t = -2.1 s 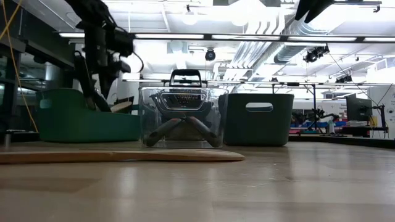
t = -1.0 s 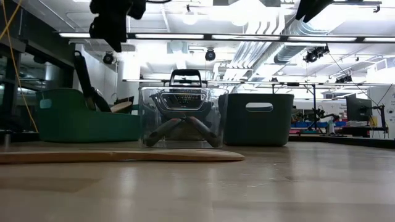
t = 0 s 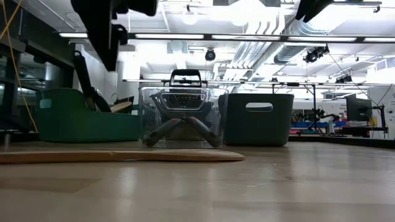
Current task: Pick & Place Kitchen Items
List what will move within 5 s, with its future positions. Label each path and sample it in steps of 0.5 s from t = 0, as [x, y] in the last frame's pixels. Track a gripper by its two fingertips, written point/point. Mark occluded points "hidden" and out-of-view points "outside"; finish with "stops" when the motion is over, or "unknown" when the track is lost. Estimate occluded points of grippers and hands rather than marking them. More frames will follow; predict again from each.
wooden spoon: [111, 156] [111, 156] [111, 156] [111, 156] [111, 156] [109, 156] [111, 147] [115, 133] [125, 91] [141, 18] [164, 9]
robot's left gripper: [111, 71]/[105, 54] [92, 112]/[81, 107] [60, 131]/[40, 136] [56, 147]/[41, 157] [25, 172]/[4, 187] [18, 178]/[7, 185] [16, 178]/[7, 183] [36, 149]/[27, 153] [62, 99]/[57, 98] [114, 25]/[116, 20] [147, 20]/[154, 16]
robot's right gripper: [298, 20]/[305, 22] [297, 20]/[305, 22] [297, 19]/[306, 23] [298, 19]/[307, 24] [298, 20]/[308, 25] [298, 19]/[309, 25] [299, 19]/[309, 25] [300, 18]/[309, 25] [304, 14]/[309, 24] [305, 13]/[308, 23] [315, 6]/[313, 15]

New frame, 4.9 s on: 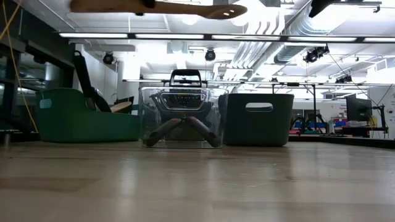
wooden spoon: [159, 8] [187, 14] [189, 20] [176, 26] [149, 47] [112, 73] [106, 99] [104, 107] [104, 110] stops
robot's left gripper: [137, 19]/[143, 15] [175, 21]/[182, 18] [177, 29]/[183, 27] [163, 27]/[168, 26] [140, 47]/[144, 48] [97, 72]/[101, 73] [87, 99]/[92, 101] [82, 106]/[89, 108] [99, 99]/[108, 101] [137, 52]/[144, 46] [145, 31]/[149, 19]
robot's right gripper: [313, 8]/[311, 18] outside/[326, 3] outside/[330, 25] [342, 4]/[325, 33] [308, 24]/[300, 49] [299, 38]/[296, 59] [301, 43]/[297, 65] [306, 49]/[302, 72] [306, 45]/[301, 68] [317, 22]/[303, 47] [319, 24]/[305, 46]

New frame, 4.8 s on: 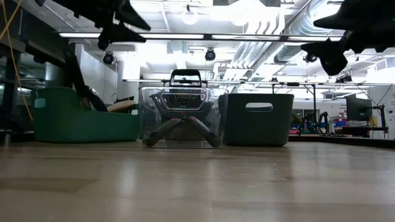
robot's left gripper: [145, 41]/[149, 31] [139, 27]/[142, 15] [143, 20]/[145, 5] [143, 19]/[145, 3] [141, 10]/outside [99, 17]/outside [90, 26]/[76, 9] [98, 46]/[89, 38] [97, 52]/[87, 45] stops
robot's right gripper: [312, 26]/[301, 48] [328, 14]/[312, 36] [323, 21]/[307, 42] [321, 42]/[308, 63] [311, 46]/[303, 66] stops

